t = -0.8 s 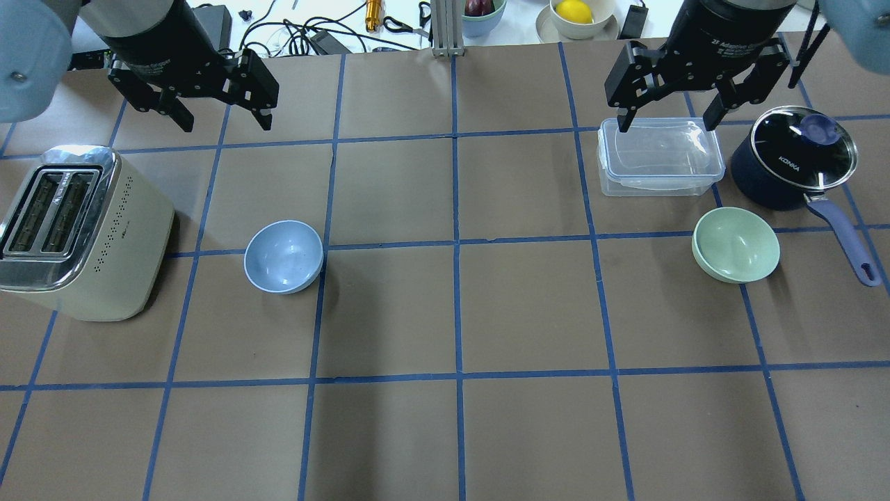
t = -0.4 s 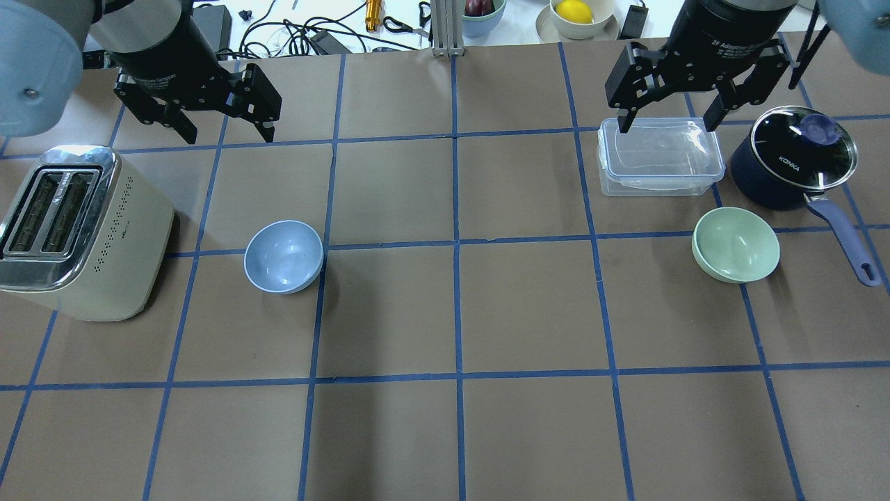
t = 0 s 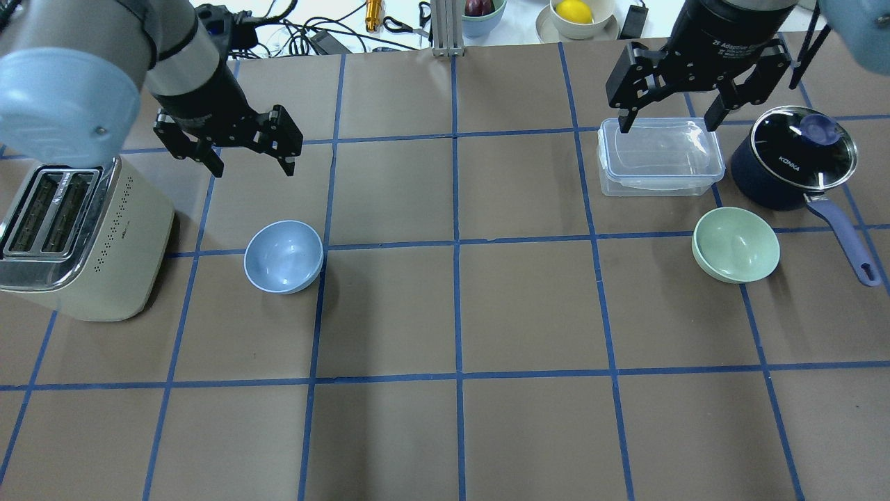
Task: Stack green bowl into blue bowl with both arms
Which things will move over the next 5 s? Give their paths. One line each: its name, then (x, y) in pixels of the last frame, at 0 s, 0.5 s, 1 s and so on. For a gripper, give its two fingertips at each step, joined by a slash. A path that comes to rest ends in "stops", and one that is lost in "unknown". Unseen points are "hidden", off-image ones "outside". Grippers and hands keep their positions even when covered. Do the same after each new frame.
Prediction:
blue bowl: (284, 256) (284, 256) (300, 255) (318, 254) (330, 253) hidden hidden (466, 224) stops
green bowl: (736, 245) (736, 245) (736, 245) (736, 245) (736, 245) (736, 245) (736, 245) (736, 245) (724, 236) (708, 223) (576, 205)
robot's left gripper: (223, 171)/(288, 169) (278, 248)/(330, 247) (296, 273)/(343, 273) (327, 269)/(335, 269) (399, 235)/(402, 235) (469, 219)/(472, 219) (484, 217)/(488, 217) (429, 162)/(471, 158) (332, 131)/(394, 129) (202, 111)/(274, 115) (181, 145)/(252, 145)
robot's right gripper: (625, 127)/(704, 126) (624, 129)/(702, 128) (626, 133)/(704, 132) (651, 130)/(729, 128) (739, 145)/(811, 138) (805, 209)/(862, 201) (767, 246)/(815, 241) (752, 251)/(784, 249) (768, 246)/(770, 246) (736, 227)/(738, 228) (610, 217)/(613, 218)

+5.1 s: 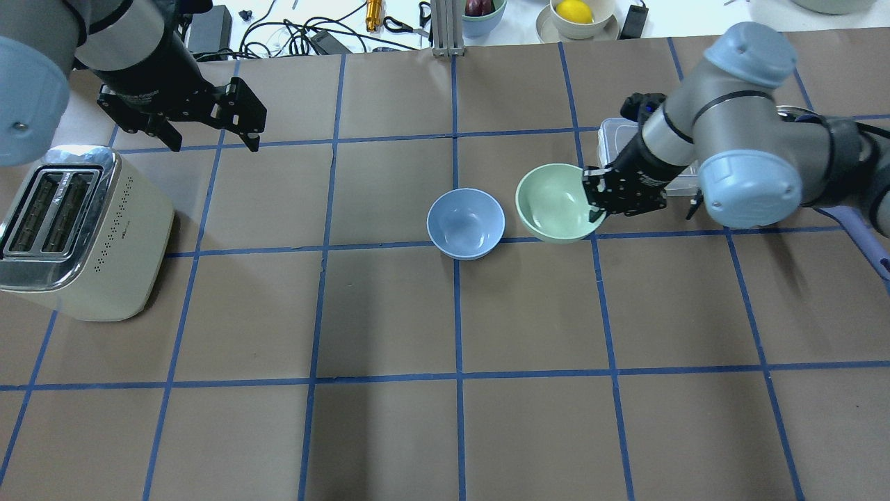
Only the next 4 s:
green bowl: (559, 203) (479, 199) (468, 205) (467, 212) stops
robot's right gripper: (594, 217)/(597, 218) (512, 215)/(514, 216) (498, 217)/(501, 218) (493, 205)/(521, 214) (530, 163)/(587, 176) (602, 120)/(675, 122) (676, 113)/(757, 108) (676, 120)/(757, 116) (674, 120)/(755, 116)

